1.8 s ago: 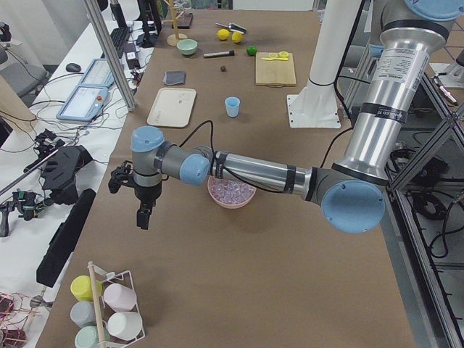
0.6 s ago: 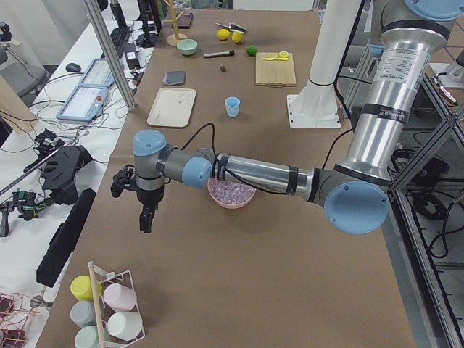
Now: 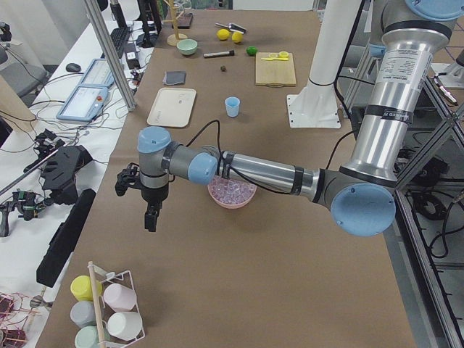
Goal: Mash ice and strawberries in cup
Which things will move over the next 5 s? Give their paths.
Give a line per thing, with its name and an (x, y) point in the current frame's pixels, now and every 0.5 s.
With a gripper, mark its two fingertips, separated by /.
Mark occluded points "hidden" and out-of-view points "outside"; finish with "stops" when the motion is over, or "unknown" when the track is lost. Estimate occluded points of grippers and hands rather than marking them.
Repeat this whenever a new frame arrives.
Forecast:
robot's left gripper: (152, 231)/(158, 210) (153, 212)/(160, 192) (159, 191)/(167, 173) (170, 188)/(181, 170) (185, 183)/(198, 167) (204, 179)/(220, 167) (219, 184)/(236, 175) (226, 187)/(239, 179) (230, 190)/(242, 183) stops

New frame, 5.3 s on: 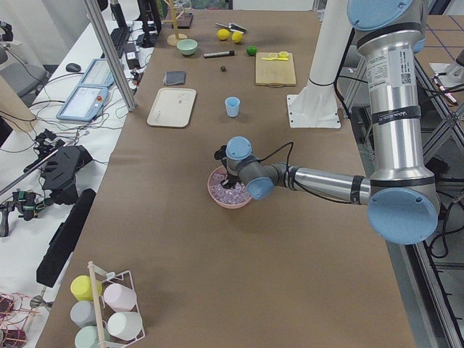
clear ice cube: (224, 186) (211, 169) (195, 146) (192, 126) (204, 115) (215, 104) (223, 98) (227, 98) hidden hidden hidden
robot's left gripper: (233, 187)/(238, 184) (224, 173)/(229, 170) (205, 146)/(210, 144) (198, 121)/(203, 117) (207, 107)/(210, 104) (218, 100)/(221, 97) (228, 97)/(231, 94) (230, 98)/(233, 95) (230, 98)/(233, 95) (222, 100)/(233, 90) (206, 114)/(220, 106)

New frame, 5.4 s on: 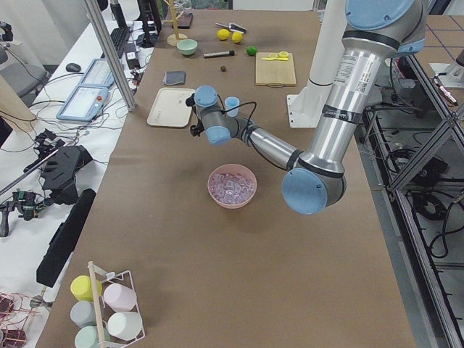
robot's left gripper: (199, 136)/(215, 127) (198, 160)/(216, 153) (204, 173)/(222, 165) (209, 181)/(228, 173) (212, 181)/(230, 173) (215, 182)/(233, 175) (216, 183)/(233, 176) (220, 184)/(232, 179) (227, 183)/(227, 182) (230, 182)/(232, 181) (223, 187)/(237, 181)

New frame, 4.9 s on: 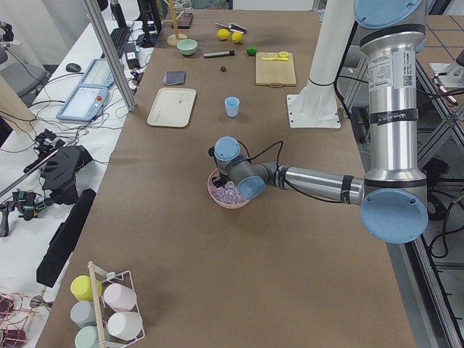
clear ice cube: (216, 187) (216, 187) (216, 187) (216, 187) (215, 184) (214, 180) (209, 173) (197, 159) (195, 138) (197, 115) (206, 106)
robot's left gripper: (224, 186)/(236, 181) (221, 189)/(239, 181) (220, 191)/(238, 183) (221, 190)/(238, 183) (227, 187)/(236, 183) (228, 180)/(237, 176) (222, 179)/(231, 175) (211, 162)/(220, 158) (202, 136)/(210, 131) (207, 114)/(214, 109) (218, 100)/(224, 95)

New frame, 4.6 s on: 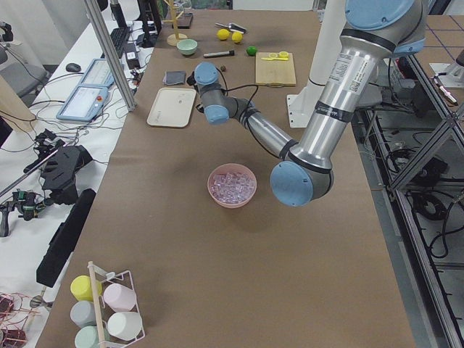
clear ice cube: (198, 109) (208, 105) (218, 101) (225, 97) hidden hidden hidden hidden hidden hidden hidden
robot's left gripper: (209, 111)/(216, 106) (221, 98)/(227, 93) (227, 97)/(233, 92) (228, 99)/(234, 94) (229, 101)/(235, 96) (228, 102)/(238, 94) (219, 101)/(231, 91) (199, 107)/(212, 96) (180, 122)/(194, 110) (170, 138)/(182, 123) (162, 145)/(173, 129)
robot's right gripper: (227, 7)/outside (227, 7)/outside (227, 7)/outside (227, 7)/outside (227, 7)/outside (227, 7)/outside (225, 7)/(226, 0) (225, 7)/(225, 1) (222, 11)/(222, 5) (218, 30)/(215, 24) (217, 51)/(214, 44)

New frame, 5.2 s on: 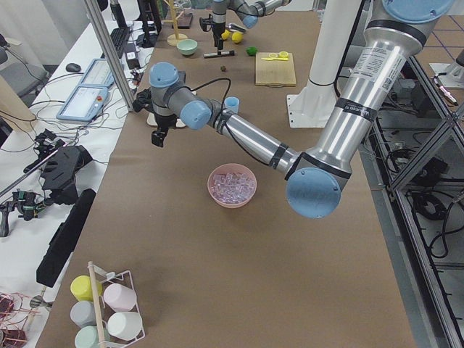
small red strawberry: (223, 69) (223, 69) (223, 69) (223, 69) (223, 69) (223, 69) (220, 65) (216, 61) (213, 57) stops
robot's left gripper: (161, 146)/(173, 129) (159, 146)/(173, 130) (164, 145)/(178, 129) (165, 144)/(179, 129) (165, 144)/(179, 129) (166, 146)/(179, 131) (163, 147)/(177, 132) (164, 147)/(178, 132) (165, 147)/(179, 132) (165, 147)/(179, 132) (166, 151)/(180, 136)
robot's right gripper: (219, 56)/(216, 48) (222, 63)/(220, 55) (223, 67)/(221, 58) (222, 72)/(220, 63) (223, 73)/(220, 66) (221, 72)/(221, 70) (220, 70)/(219, 68) (214, 64)/(214, 62) (210, 58)/(210, 57) (209, 54)/(208, 53) (212, 61)/(211, 60)

